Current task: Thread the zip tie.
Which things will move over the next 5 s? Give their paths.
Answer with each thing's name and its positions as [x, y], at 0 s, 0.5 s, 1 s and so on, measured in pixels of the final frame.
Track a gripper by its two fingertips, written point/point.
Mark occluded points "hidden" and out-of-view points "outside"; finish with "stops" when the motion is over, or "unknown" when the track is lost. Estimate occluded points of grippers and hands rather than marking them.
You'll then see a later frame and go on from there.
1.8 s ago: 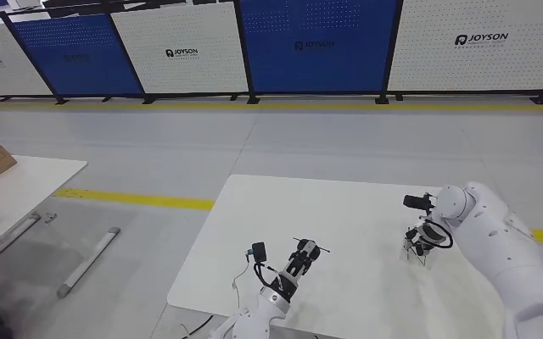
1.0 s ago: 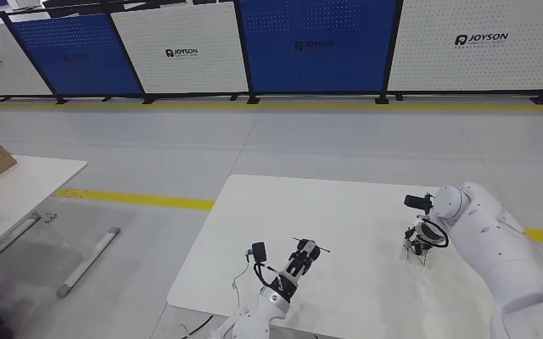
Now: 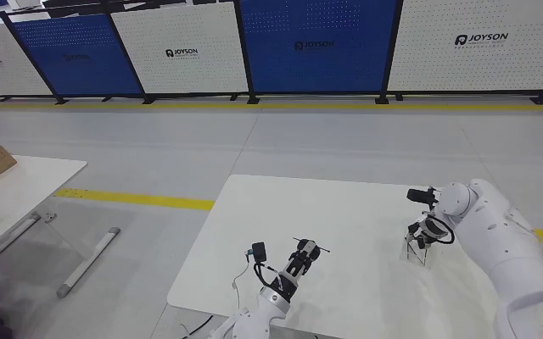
robot's right gripper: [403, 240]/[417, 243] [409, 221]/[427, 225] [398, 222]/[435, 220] [371, 225]/[404, 215] [363, 230]/[394, 218] [375, 238]/[404, 233] [389, 232]/[424, 231] [395, 232]/[433, 236] [402, 230]/[431, 237] [404, 236]/[422, 240] [403, 239]/[416, 242]

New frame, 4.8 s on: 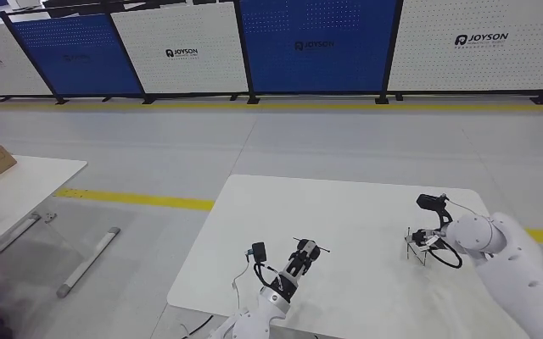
black zip tie: [408, 243] [408, 242] [408, 241] [407, 240] [412, 234] [415, 229] [416, 227] [421, 228] [418, 225] [400, 225] [386, 229]
robot's right gripper: [403, 239]/[420, 243] [402, 239]/[415, 242] [400, 239]/[413, 242] [405, 240]/[407, 241] [406, 237]/[406, 237] [410, 231]/[411, 231] [417, 217]/[418, 217] [419, 226]/[419, 226] [417, 221]/[417, 221] [394, 223]/[394, 223] [388, 224]/[388, 224]

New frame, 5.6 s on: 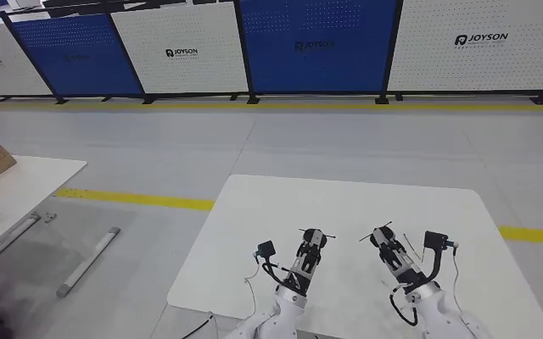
black zip tie: [376, 231] [361, 232] [359, 233] [360, 233] [368, 237] [365, 237] [360, 235] [360, 234] [360, 234] stops
robot's right gripper: [373, 228]/[373, 228] [359, 229]/[359, 229] [356, 230]/[356, 230] [356, 230]/[356, 230] [372, 236]/[373, 236] [363, 233]/[364, 233] [358, 232]/[358, 232] [355, 230]/[355, 230] stops

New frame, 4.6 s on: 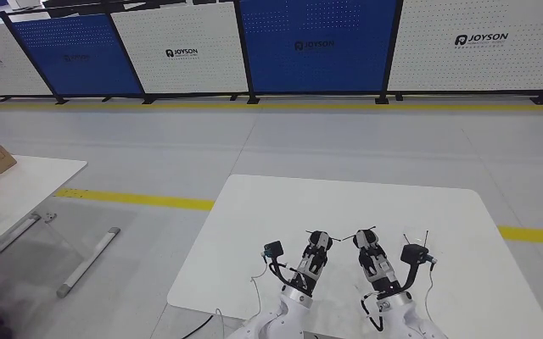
black zip tie: [359, 233] [355, 233] [361, 232] [356, 232] [358, 232] [362, 232] [363, 231] [367, 235] [370, 246] [370, 246] [366, 247]
robot's right gripper: [357, 230]/[358, 230] [353, 229]/[353, 229] [359, 229]/[359, 229] [355, 229]/[355, 229] [355, 229]/[356, 229] [361, 228]/[362, 228] [361, 228]/[362, 228] [362, 229]/[362, 229] [370, 245]/[370, 245] stops

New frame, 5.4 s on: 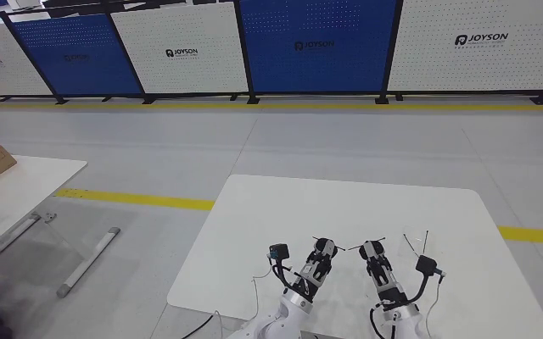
robot's right gripper: [365, 241]/[365, 241] [361, 241]/[361, 241] [361, 241]/[361, 241] [362, 242]/[362, 242] [361, 241]/[361, 241] [358, 240]/[358, 240] [357, 242]/[357, 242] [352, 242]/[352, 242] [360, 238]/[360, 238] [351, 238]/[351, 239] [355, 239]/[355, 239]

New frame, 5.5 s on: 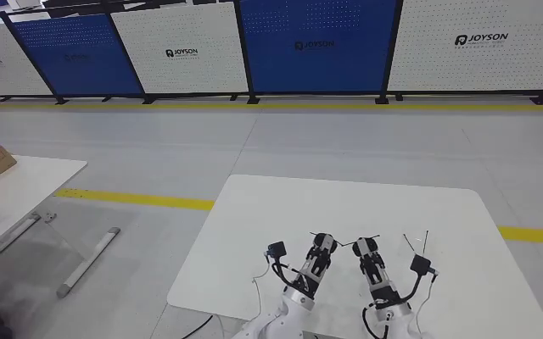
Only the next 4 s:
black zip tie: [327, 239] [328, 241] [329, 244] [330, 245] [329, 246] [330, 246] [331, 247] stops
robot's left gripper: [330, 233]/[330, 233] [334, 235]/[334, 234] [330, 236]/[339, 235] [336, 240]/[343, 240] [339, 239]/[339, 239] [340, 240]/[341, 240] [341, 240]/[342, 241] [342, 241]/[343, 241] [334, 240]/[347, 241]

